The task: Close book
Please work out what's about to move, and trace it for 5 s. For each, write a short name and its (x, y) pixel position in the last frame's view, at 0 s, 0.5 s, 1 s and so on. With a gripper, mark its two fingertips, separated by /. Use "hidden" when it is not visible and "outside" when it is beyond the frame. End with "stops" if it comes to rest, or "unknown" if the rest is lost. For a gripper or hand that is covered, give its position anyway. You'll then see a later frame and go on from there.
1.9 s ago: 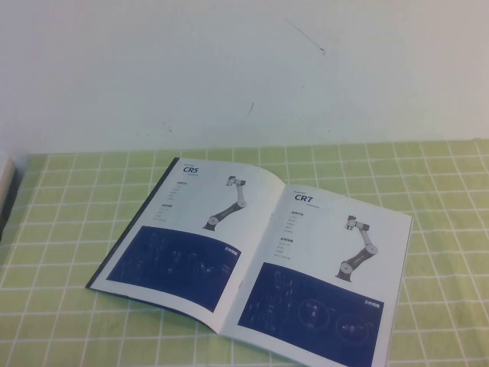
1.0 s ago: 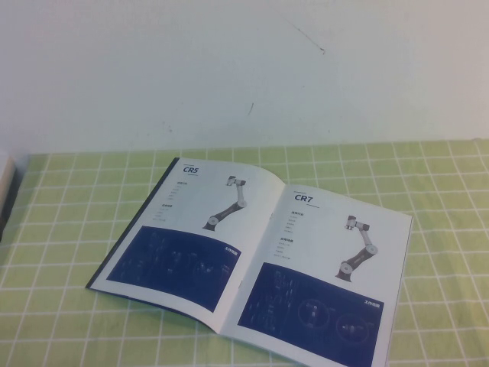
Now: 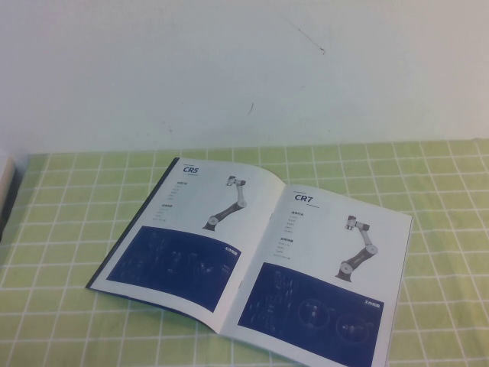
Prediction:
robot brochure book: (251, 261) (251, 261) (251, 261) (251, 261) (251, 261) (251, 261) (262, 260) (287, 261) (312, 267) (316, 273) (317, 274)
left gripper: outside outside outside (28, 229)/(28, 247) (82, 185)/(79, 200) (111, 203)/(108, 216) (152, 228)/(147, 239) (209, 234)/(204, 246) (230, 211)/(225, 226) (174, 177)/(167, 196) (48, 312)/(47, 329)
right gripper: outside outside outside outside (367, 258)/(377, 289) (324, 294)/(330, 318) (310, 299)/(314, 321) (312, 302)/(319, 326) (319, 309)/(331, 338) outside outside

